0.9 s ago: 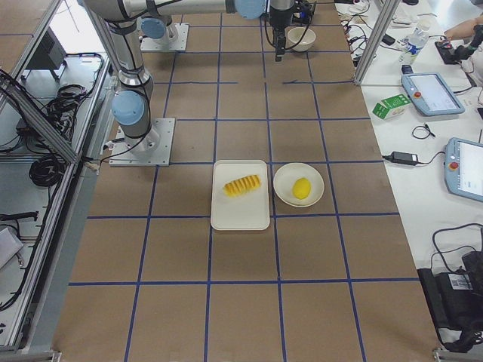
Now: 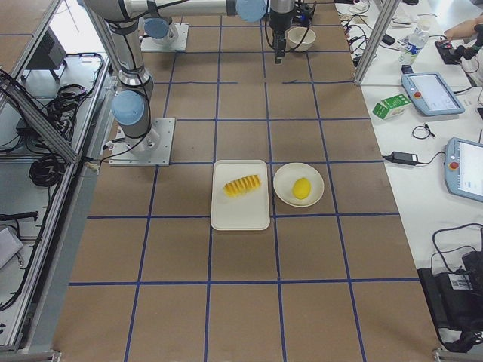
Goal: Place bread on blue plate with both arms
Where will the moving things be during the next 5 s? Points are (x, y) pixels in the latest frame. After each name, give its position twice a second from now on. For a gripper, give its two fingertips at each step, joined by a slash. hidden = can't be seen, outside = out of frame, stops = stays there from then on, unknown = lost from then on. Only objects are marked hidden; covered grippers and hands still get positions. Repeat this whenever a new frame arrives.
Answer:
ridged yellow bread: (242, 185) (242, 185) (242, 185) (242, 185) (242, 185) (242, 185) (242, 185) (242, 185) (244, 183) (253, 170) (262, 157)
blue plate: hidden hidden hidden (266, 3) (264, 3) (261, 3) (259, 3) (259, 7) (260, 14) (263, 41) (266, 68)
right gripper: (278, 63)/(278, 60) (273, 96)/(271, 92) (267, 128)/(264, 124) (261, 160)/(257, 155) (258, 172)/(253, 164) (254, 183)/(249, 174) (251, 194)/(245, 183) (251, 192)/(246, 183) (252, 188)/(248, 180) (259, 173)/(256, 167) (267, 159)/(265, 153)

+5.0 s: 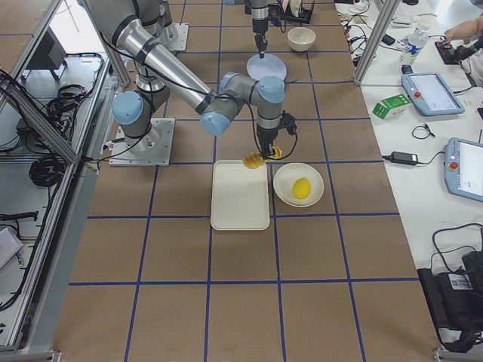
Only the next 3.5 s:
ridged yellow bread: (262, 157) (263, 131) (264, 105) (266, 79) (267, 74) (266, 76) stops
blue plate: (266, 68) (267, 71) (267, 74) stops
right gripper: (267, 159)/(265, 153) (268, 133)/(266, 127) (268, 107)/(267, 101) (269, 81)/(269, 76) (269, 76)/(269, 72) (269, 79)/(269, 74) (272, 78)/(272, 73) (277, 71)/(277, 67)

